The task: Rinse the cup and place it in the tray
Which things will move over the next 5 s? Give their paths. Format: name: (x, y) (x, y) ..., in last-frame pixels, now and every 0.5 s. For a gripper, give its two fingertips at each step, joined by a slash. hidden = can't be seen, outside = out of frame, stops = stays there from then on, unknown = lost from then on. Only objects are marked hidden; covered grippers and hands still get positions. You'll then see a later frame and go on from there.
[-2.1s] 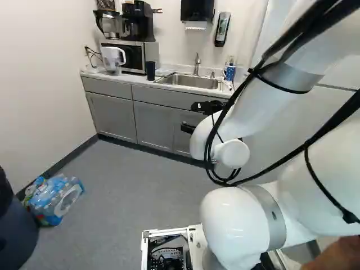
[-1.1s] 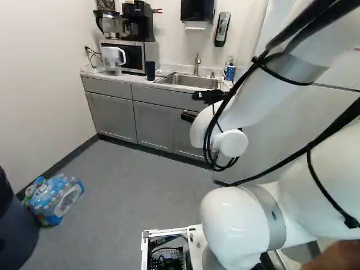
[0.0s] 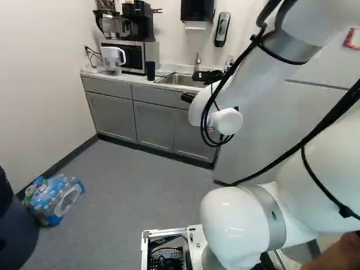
black two-finger gripper: (182, 97)/(214, 102) (182, 88)/(214, 93) (182, 81)/(215, 85) (182, 75)/(215, 79) (182, 71)/(215, 75) (182, 66)/(215, 70) (182, 62)/(216, 65) (182, 56)/(216, 60) (182, 52)/(217, 55) stops

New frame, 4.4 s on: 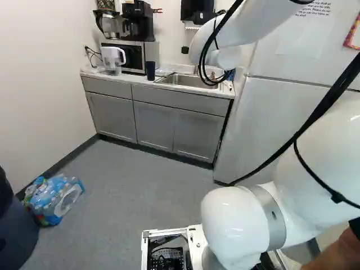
dark blue cup: (150, 71) (151, 71) (150, 72) (150, 73) (151, 74) (154, 76) (158, 78) (163, 81) (158, 83) (152, 86) (151, 88)

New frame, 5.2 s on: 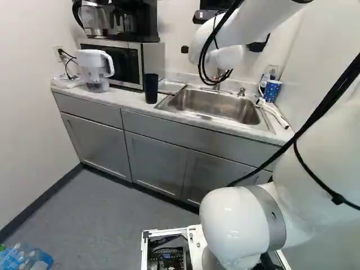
black two-finger gripper: (183, 50)/(217, 53) (184, 49)/(217, 52) (188, 51)/(219, 54) (191, 53)/(221, 56) (194, 55)/(222, 58) (196, 57)/(224, 60) (199, 55)/(226, 58) (201, 55)/(228, 57) (203, 55)/(230, 57) (204, 55)/(232, 57) (208, 59)/(237, 62)

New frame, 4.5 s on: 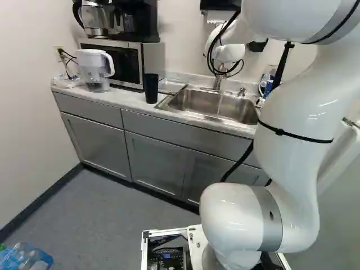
black two-finger gripper: (204, 55)/(232, 57) (208, 59)/(237, 62) (212, 64)/(243, 67) (215, 70)/(247, 74) (216, 78)/(249, 81) (216, 85)/(249, 89) (213, 88)/(246, 93) (206, 88)/(240, 93) (197, 88)/(232, 93) (188, 87)/(222, 92) (178, 87)/(211, 91)

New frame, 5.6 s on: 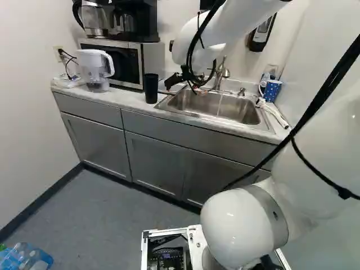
black two-finger gripper: (167, 87)/(199, 91) (158, 87)/(189, 91) (148, 87)/(178, 92) (139, 87)/(167, 91) (135, 88)/(162, 92) (135, 89)/(162, 93) (137, 91)/(162, 95) (140, 93)/(166, 97) (139, 92)/(165, 96) stops

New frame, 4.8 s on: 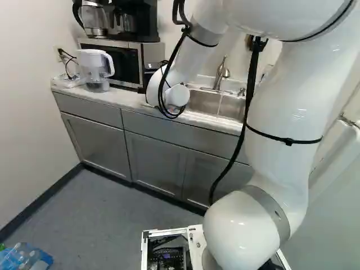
dark blue cup: (151, 88) (152, 88) (152, 88) (153, 87) (160, 82) (168, 80) (177, 79) (185, 79) (193, 81) (201, 83) (209, 89)
black two-finger gripper: (139, 91)/(164, 94) (141, 91)/(163, 94) (142, 90)/(161, 93) (144, 90)/(160, 92) (151, 84)/(167, 87) (159, 81)/(175, 84) (167, 81)/(183, 83) (174, 81)/(191, 83) (183, 83)/(199, 85) (191, 85)/(207, 87) (200, 91)/(216, 93)

